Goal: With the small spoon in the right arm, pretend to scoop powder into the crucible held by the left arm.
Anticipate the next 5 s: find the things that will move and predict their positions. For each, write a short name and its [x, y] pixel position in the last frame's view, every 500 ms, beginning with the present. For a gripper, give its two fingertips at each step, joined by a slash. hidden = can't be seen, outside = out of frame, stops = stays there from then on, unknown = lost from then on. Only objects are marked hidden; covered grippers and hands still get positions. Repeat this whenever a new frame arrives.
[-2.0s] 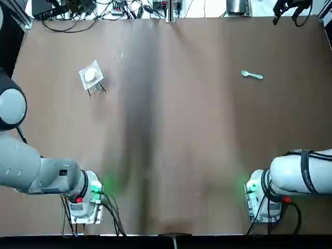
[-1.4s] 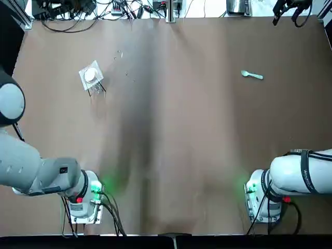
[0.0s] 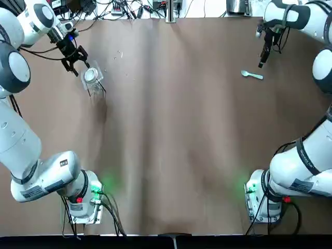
small white crucible: [90, 75] [90, 75] [90, 75] [91, 75] [92, 74] [95, 68] [116, 59] [144, 57] [156, 58] [157, 58] [159, 58]
small pale green spoon: [252, 75] [252, 75] [252, 75] [252, 75] [252, 74] [252, 78] [238, 79] [214, 84] [191, 91] [190, 88] [189, 86]
left gripper: [77, 75]/[89, 67] [80, 77]/[90, 70] [84, 78]/[91, 73] [84, 77]/[90, 74] [85, 77]/[89, 75] [89, 71]/[92, 69] [110, 62]/[113, 61] [139, 61]/[141, 60] [151, 63]/[154, 62] [153, 63]/[155, 62] [154, 64]/[157, 62]
right gripper: [260, 67]/[262, 61] [258, 74]/[261, 67] [256, 81]/[259, 73] [254, 82]/[257, 74] [255, 79]/[256, 75] [255, 81]/[256, 78] [240, 82]/[242, 79] [215, 87]/[216, 85] [191, 94]/[193, 92] [190, 92]/[192, 90] [189, 90]/[191, 88]

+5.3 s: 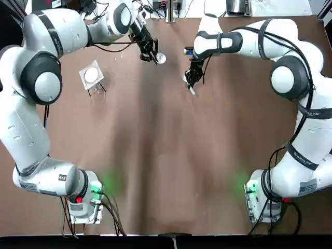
small white crucible: [160, 59] [166, 61] [170, 62] [173, 62] [173, 62] [173, 61] [170, 59] [157, 54] [133, 49] [111, 58] [96, 66]
small pale green spoon: [188, 85] [188, 69] [184, 63] [178, 62] [174, 64] [173, 64] [178, 61] [192, 59] [216, 63] [235, 68] [248, 72]
left gripper: [156, 64]/[158, 62] [161, 67]/[164, 65] [166, 67]/[168, 66] [168, 67]/[171, 65] [168, 67]/[171, 65] [168, 66]/[170, 65] [165, 64]/[168, 62] [153, 58]/[155, 57] [128, 54]/[131, 52] [106, 62]/[108, 60] [90, 69]/[93, 67]
right gripper: [188, 88]/[190, 87] [188, 73]/[190, 72] [184, 67]/[186, 66] [177, 66]/[180, 66] [172, 69]/[175, 70] [171, 69]/[173, 70] [176, 64]/[178, 65] [192, 59]/[195, 60] [216, 65]/[218, 65] [237, 70]/[238, 68] [250, 75]/[251, 72]

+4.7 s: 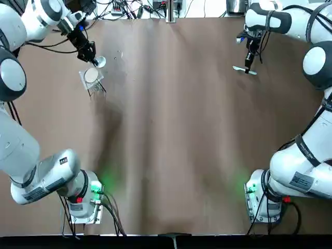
small white crucible: [100, 62] [92, 69] [92, 74] [92, 74] [91, 75] stops
small pale green spoon: [244, 70] [250, 73] [252, 75] stops
left gripper: [95, 66]/[98, 64] [87, 72]/[90, 70] [86, 77]/[88, 75] [85, 77]/[88, 75] [83, 74]/[88, 71] [77, 65]/[86, 62] [69, 42]/[84, 40] [69, 24]/[86, 23] [68, 16]/[85, 14] [65, 15]/[82, 12] [64, 15]/[81, 12]
right gripper: [246, 73]/[247, 70] [253, 76]/[254, 73] [255, 78]/[256, 74] [255, 80]/[256, 76] [256, 79]/[257, 75] [257, 76]/[258, 70] [255, 65]/[257, 59] [250, 50]/[253, 45] [252, 36]/[254, 29] [260, 26]/[262, 20] [259, 26]/[262, 21]

